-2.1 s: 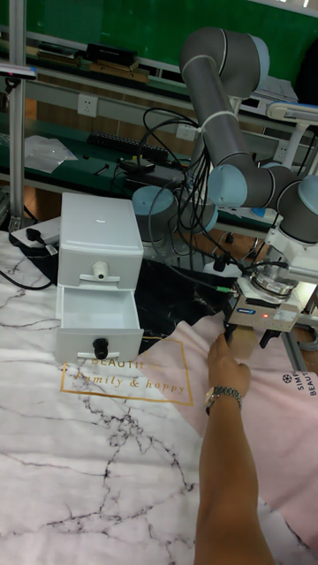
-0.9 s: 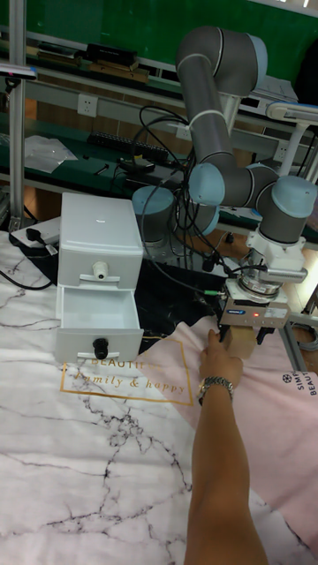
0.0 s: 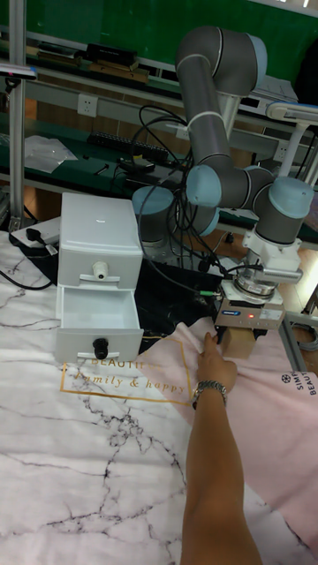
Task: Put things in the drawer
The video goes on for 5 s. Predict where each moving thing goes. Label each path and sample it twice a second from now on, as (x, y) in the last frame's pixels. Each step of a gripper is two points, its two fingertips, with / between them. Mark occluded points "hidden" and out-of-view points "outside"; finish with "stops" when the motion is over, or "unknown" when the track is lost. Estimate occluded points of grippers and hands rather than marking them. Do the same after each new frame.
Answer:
wooden block: (238, 342) (239, 341) (241, 340) (242, 339) (243, 338) (245, 338) (243, 334) (231, 316) (220, 297) stops
robot gripper: (218, 343)/(254, 342) (221, 341)/(255, 340) (224, 338)/(257, 338) (228, 336)/(258, 336) (230, 334)/(259, 334) (233, 332)/(260, 332) (233, 327)/(259, 326) (222, 307)/(248, 307) (211, 287)/(237, 288) stops

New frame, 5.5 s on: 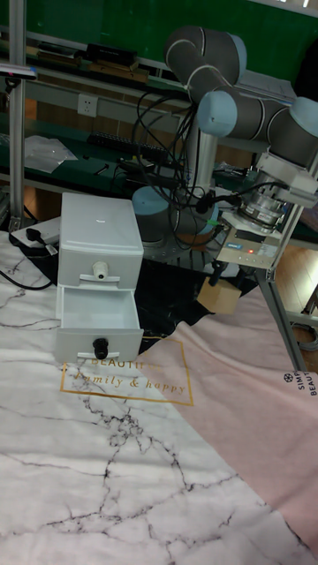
wooden block: (219, 295) (215, 294) (212, 293) (205, 292) (189, 291) (167, 292) (142, 293) (118, 295) (112, 293) (108, 293) (111, 299)
robot gripper: (212, 284)/(238, 287) (209, 283)/(234, 287) (205, 281)/(230, 286) (200, 279)/(224, 285) (184, 277)/(208, 283) (162, 278)/(186, 285) (138, 279)/(162, 287) (115, 281)/(139, 289) (108, 280)/(132, 286) (104, 281)/(127, 285) (107, 288)/(129, 290)

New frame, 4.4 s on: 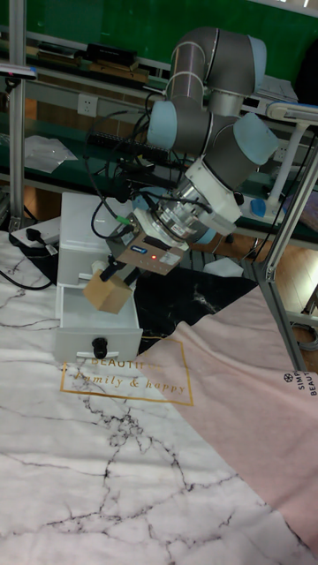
wooden block: (107, 292) (111, 298) (112, 301) (109, 303) (100, 311) (95, 315) (92, 316) stops
robot gripper: (103, 280)/(126, 284) (106, 287)/(129, 289) (108, 291)/(130, 291) (107, 292)/(129, 291) (108, 293)/(130, 291) (126, 299)/(148, 296) (155, 307)/(177, 306) (169, 310)/(191, 310) (182, 313)/(206, 314) (174, 322)/(198, 324) (173, 332)/(197, 334)

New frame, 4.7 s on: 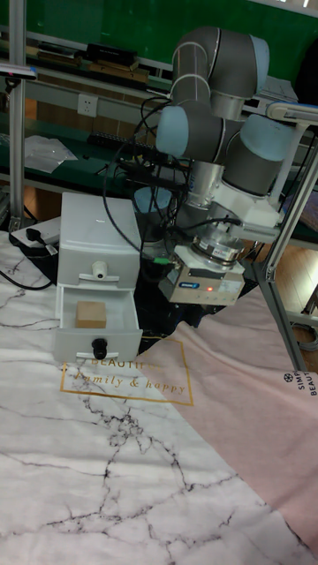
robot gripper: (172, 324)/(195, 326) (174, 337)/(198, 339) (177, 350)/(201, 352) (180, 361)/(205, 363) (184, 365)/(209, 366) (180, 363)/(205, 365) (176, 361)/(201, 364) (173, 359)/(198, 363) (167, 360)/(193, 364) (160, 362)/(187, 365) (143, 382)/(170, 385)

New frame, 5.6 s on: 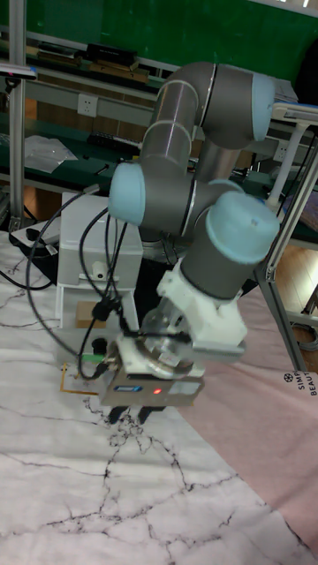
robot gripper: (112, 423)/(142, 423) (80, 411)/(115, 403) (63, 400)/(100, 387) (67, 388)/(104, 376) (67, 380)/(103, 370) (63, 376)/(100, 367) (64, 375)/(101, 366) (65, 374)/(101, 365) (65, 370)/(102, 361) (65, 366)/(102, 358) (66, 362)/(102, 354)

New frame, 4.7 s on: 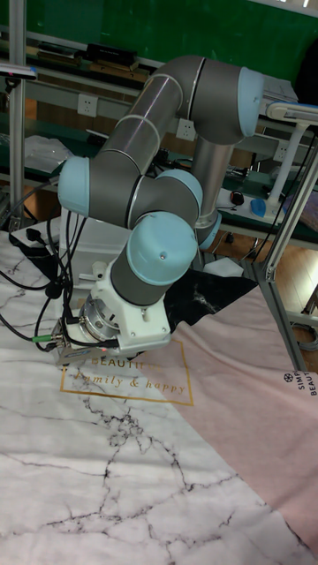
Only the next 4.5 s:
wooden block: (92, 313) (92, 311) (92, 309) (92, 307) stops
robot gripper: (66, 365)/(102, 356) (67, 360)/(102, 352) (68, 355)/(103, 347) (68, 350)/(104, 343) (69, 348)/(104, 341) (69, 348)/(105, 341) (70, 351)/(105, 344) (70, 346)/(105, 340) (70, 339)/(105, 334) (70, 335)/(104, 330)

